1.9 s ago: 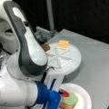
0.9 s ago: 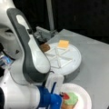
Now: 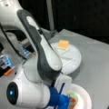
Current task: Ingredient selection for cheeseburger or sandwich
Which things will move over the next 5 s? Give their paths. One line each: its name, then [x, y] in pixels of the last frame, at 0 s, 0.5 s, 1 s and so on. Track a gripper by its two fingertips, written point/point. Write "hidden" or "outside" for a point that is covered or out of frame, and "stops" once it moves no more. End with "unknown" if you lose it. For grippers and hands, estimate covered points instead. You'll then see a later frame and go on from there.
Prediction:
red tomato slice: [70, 100] [71, 100] [72, 101] [75, 99] stops
gripper: [69, 100]/[69, 99] [69, 100]/[69, 99] [69, 101]/[70, 98] [66, 106]/[70, 94] [61, 107]/[67, 92] [54, 102]/[61, 86] [44, 92]/[53, 77] [43, 76]/[51, 62] [45, 62]/[53, 51] [52, 55]/[60, 46] [56, 53]/[62, 45]

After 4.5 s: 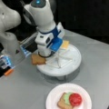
bread slice: [39, 59] [39, 59] [39, 59] [39, 59] [39, 59] [39, 59] [38, 60] [38, 60] [38, 60] [39, 63] [42, 66]
yellow cheese slice: [64, 44] [64, 44] [64, 44] [64, 44] [64, 44] [64, 44] [63, 44] [63, 44] [63, 44] [58, 44] [54, 44]
brown burger patty: hidden hidden hidden [45, 48] [45, 48] [45, 48] [44, 48] [44, 48] [44, 48] [41, 51] [39, 54]
gripper: [52, 55]/[60, 46] [56, 53]/[62, 45] [55, 56]/[62, 48] [55, 60]/[61, 51] [55, 61]/[61, 52] [56, 61]/[61, 52] [57, 61]/[61, 53] [57, 63]/[59, 54] [57, 63]/[59, 54] [59, 63]/[58, 54] [62, 62]/[57, 54]

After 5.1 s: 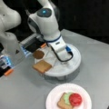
gripper: [63, 62]/[57, 54] [63, 62]/[57, 54] [60, 58]/[54, 50] [60, 55]/[55, 46] [49, 52]/[52, 42] [39, 54]/[47, 45] [27, 62]/[38, 52] [25, 68]/[35, 56] [30, 73]/[38, 60] [35, 74]/[41, 60] [36, 76]/[41, 62]

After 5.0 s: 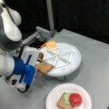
bread slice: [44, 67] [44, 67] [44, 67] [44, 67] [44, 67] [44, 67] [44, 67] [45, 66] [44, 65] [44, 63] [43, 62]
gripper: [36, 76]/[41, 62] [37, 79]/[42, 65] [38, 80]/[42, 66] [38, 79]/[42, 65] [38, 77]/[42, 64] [38, 77]/[42, 63] [39, 74]/[42, 64] [40, 69]/[41, 67] [41, 68]/[41, 66] [40, 67]/[41, 64] [39, 64]/[40, 62]

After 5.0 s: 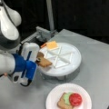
red tomato slice: [75, 99] [75, 99] [75, 99] [75, 99] [75, 99] [75, 99] [75, 99] [75, 99] [78, 100] [81, 102] [81, 103]
bread slice: [43, 62] [39, 61] [47, 67] [58, 75] [68, 83] [71, 87] [73, 90] [73, 91] [72, 90] [72, 88] [72, 88]
gripper: [39, 64]/[40, 62] [35, 61]/[35, 59] [36, 65]/[37, 62] [53, 75]/[55, 72] [63, 85]/[64, 82] [68, 89]/[69, 86] [68, 93]/[69, 90] [68, 94]/[69, 92] [67, 95]/[68, 92] [66, 99]/[69, 88] [65, 102]/[69, 86]

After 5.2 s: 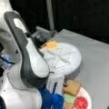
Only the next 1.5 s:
gripper: [62, 103]/[66, 86] [51, 101]/[58, 84] [43, 78]/[54, 62] [35, 61]/[47, 51]

